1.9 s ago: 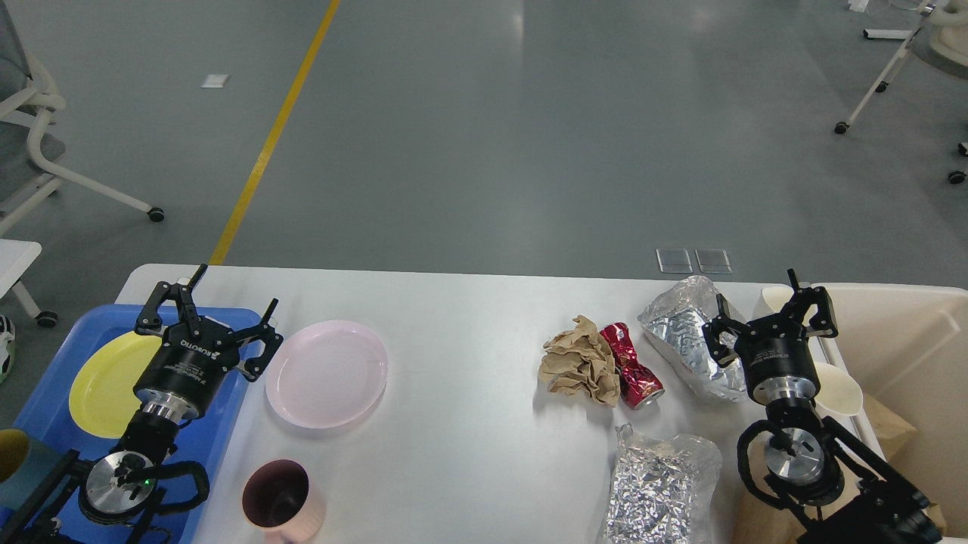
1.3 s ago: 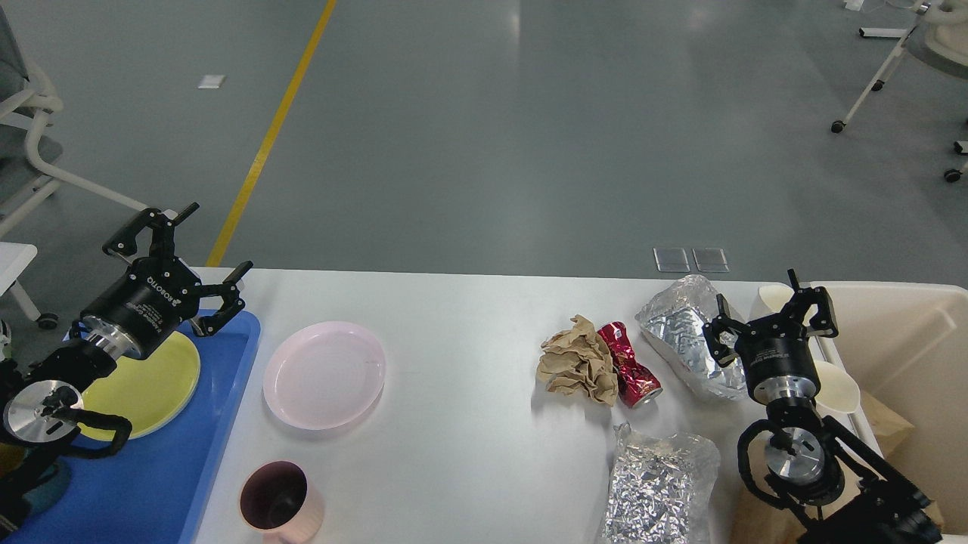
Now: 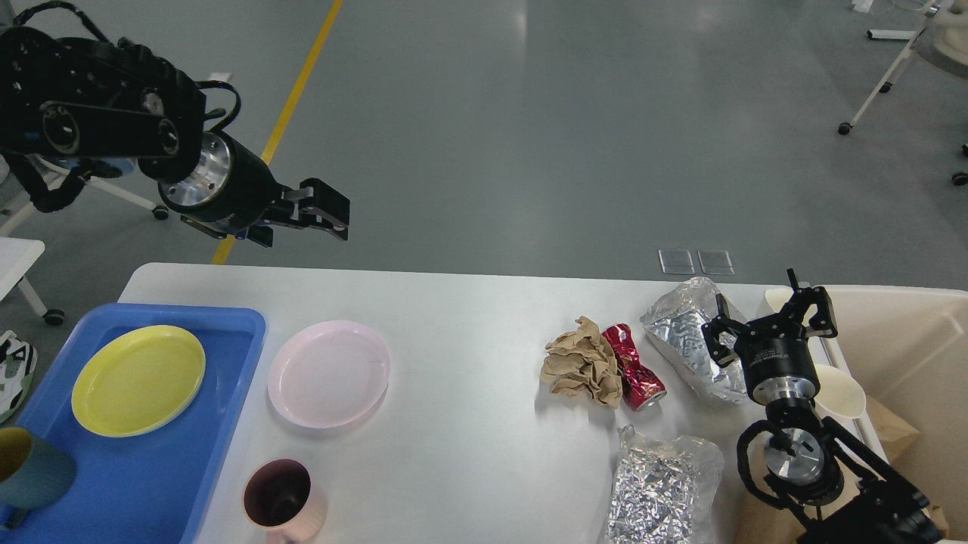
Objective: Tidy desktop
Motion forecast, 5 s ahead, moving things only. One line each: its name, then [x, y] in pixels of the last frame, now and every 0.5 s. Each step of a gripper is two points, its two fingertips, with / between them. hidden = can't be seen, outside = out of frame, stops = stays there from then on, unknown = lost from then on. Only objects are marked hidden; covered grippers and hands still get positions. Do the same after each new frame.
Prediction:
pink mug: [283, 502] [283, 502] [283, 502] [283, 502] [283, 502] [283, 502] [283, 502] [283, 502] [283, 502] [266, 442] [247, 379]
robot's left gripper: [339, 227]/[271, 233] [340, 321]/[249, 312] [321, 323]/[233, 328] [285, 399]/[205, 411] [248, 470]/[180, 467] [286, 492]/[224, 486] [275, 490]/[224, 484] [265, 495]/[258, 495] [258, 497]/[258, 497] [234, 432]/[234, 432] [218, 361]/[218, 361]

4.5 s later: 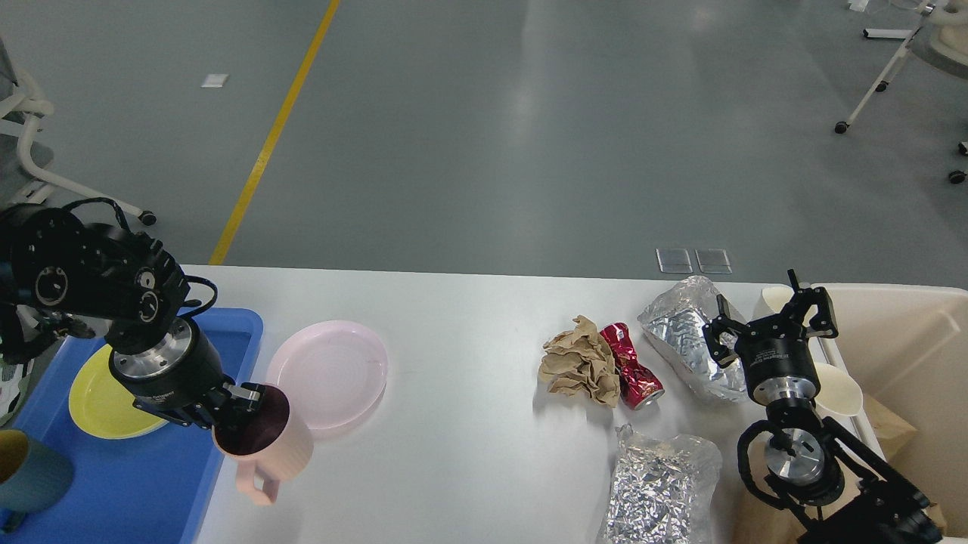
pink mug: [265, 438] [246, 376] [192, 380] [147, 435] [128, 461] [127, 473] [145, 468] stops
robot's left gripper: [233, 428]/[233, 428] [216, 361]/[216, 361] [159, 379]/[159, 379] [110, 435]/[110, 435] [81, 468]/[81, 468] [116, 472]/[66, 480] [140, 447]/[73, 467] [118, 412]/[44, 432] [195, 282]/[110, 291] [325, 278]/[240, 288] [320, 304]/[243, 321]

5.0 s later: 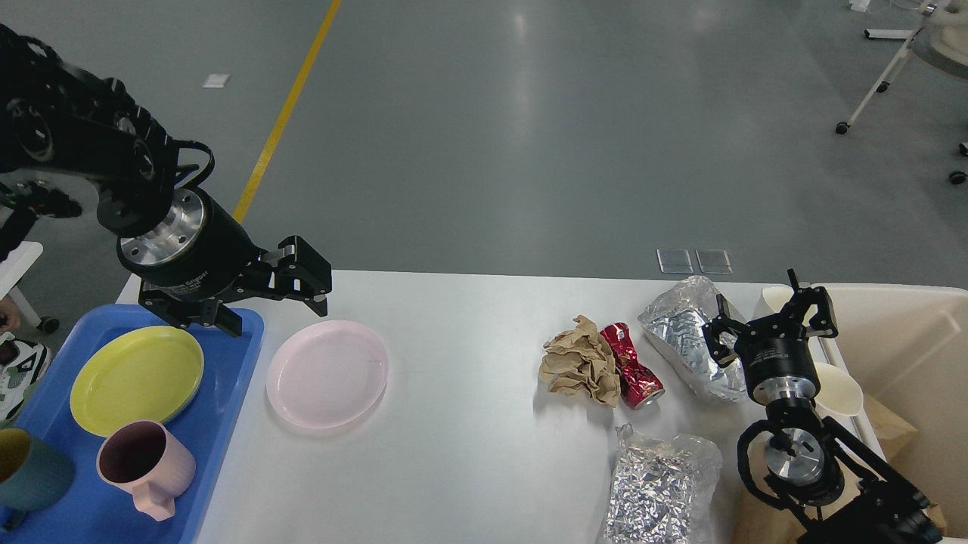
pink plate: [327, 375] [327, 375] [327, 375] [327, 375] [327, 375] [332, 378] [337, 381] [333, 329] [317, 268] [271, 249] [183, 307]
robot's left gripper: [321, 305]/[244, 322] [309, 353]/[262, 397] [292, 389]/[256, 434] [306, 396]/[282, 430] [293, 407]/[284, 421] [293, 414]/[288, 421] [296, 426]/[296, 426] [290, 411]/[290, 411] [257, 293]/[257, 293] [156, 286]/[156, 286] [30, 352]/[30, 352]

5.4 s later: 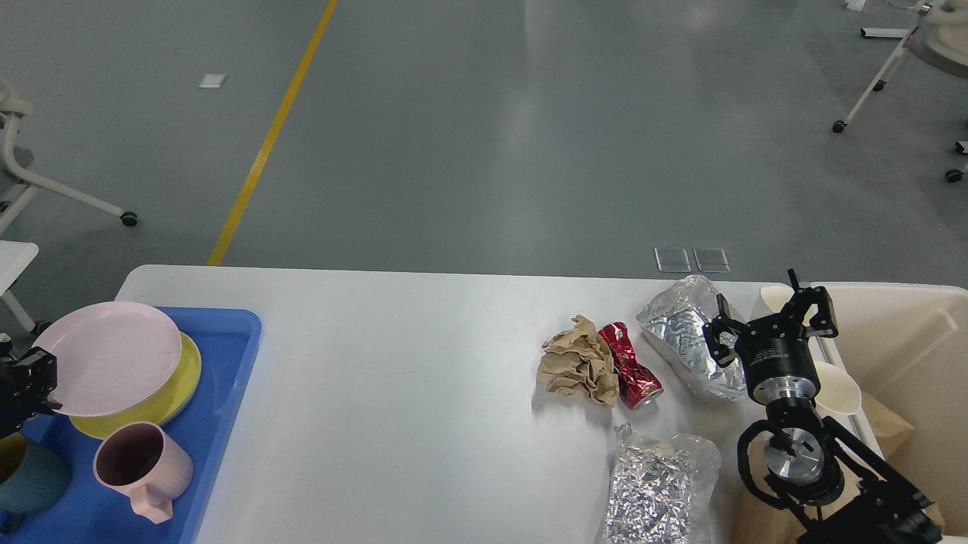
pink plate: [106, 358] [126, 362] [136, 363] [133, 363] [134, 364] [132, 361] [118, 358] [99, 357] [121, 361] [130, 367] [132, 372]
robot's left gripper: [45, 405]/[45, 405] [67, 412]/[66, 413] [95, 388]/[60, 428] [93, 386]/[52, 432] [97, 384]/[51, 435] [101, 384]/[57, 437] [77, 404]/[76, 405] [61, 379]/[14, 434] [65, 403]/[59, 412] [79, 411]/[79, 412] [77, 374]/[34, 428]

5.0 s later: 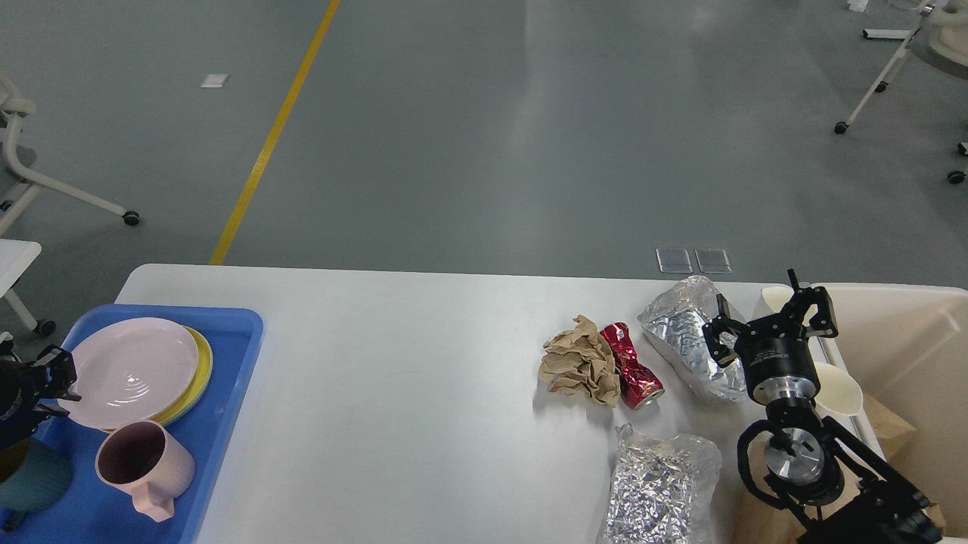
robot's left gripper: [76, 374]/[33, 428] [71, 367]/[26, 423] [77, 197]/[67, 260] [92, 121]/[155, 169] [180, 200]/[243, 232] [176, 203]/[241, 231] [207, 238]/[270, 262] [210, 254]/[274, 277] stops
robot's right gripper: [792, 270]/[728, 292] [792, 270]/[728, 292] [792, 270]/[728, 292] [792, 270]/[728, 292] [792, 269]/[728, 292] [792, 270]/[728, 292] [792, 270]/[728, 292] [792, 270]/[728, 292] [792, 270]/[728, 292] [792, 269]/[727, 292] [863, 232]/[793, 260]

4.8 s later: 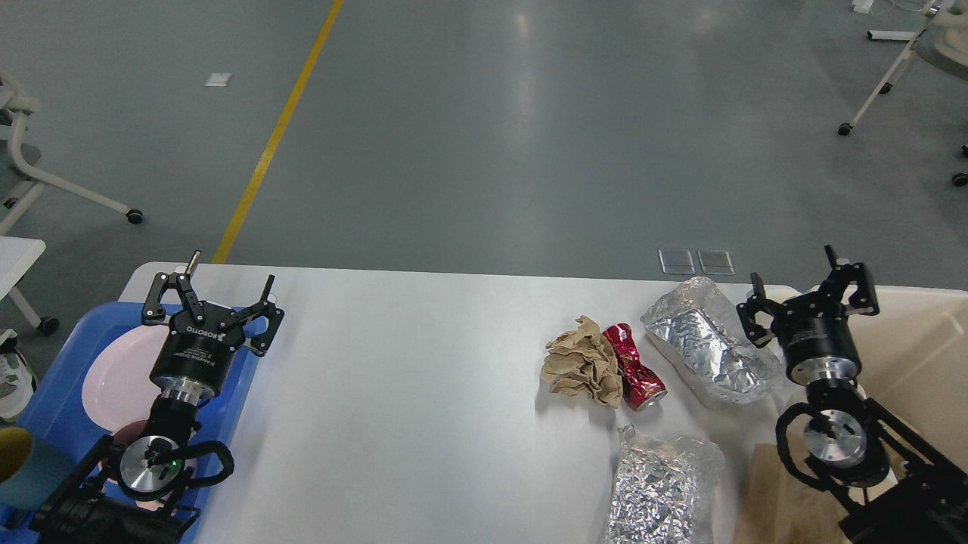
robot's right gripper: [818, 250]/[751, 274] [823, 224]/[760, 259] [784, 232]/[723, 265] [777, 243]/[718, 276] [787, 217]/[726, 254] [726, 198]/[707, 256] [728, 260]/[773, 302] [771, 326]/[861, 343] [830, 340]/[933, 369] [836, 424]/[930, 467] [815, 443]/[851, 520]

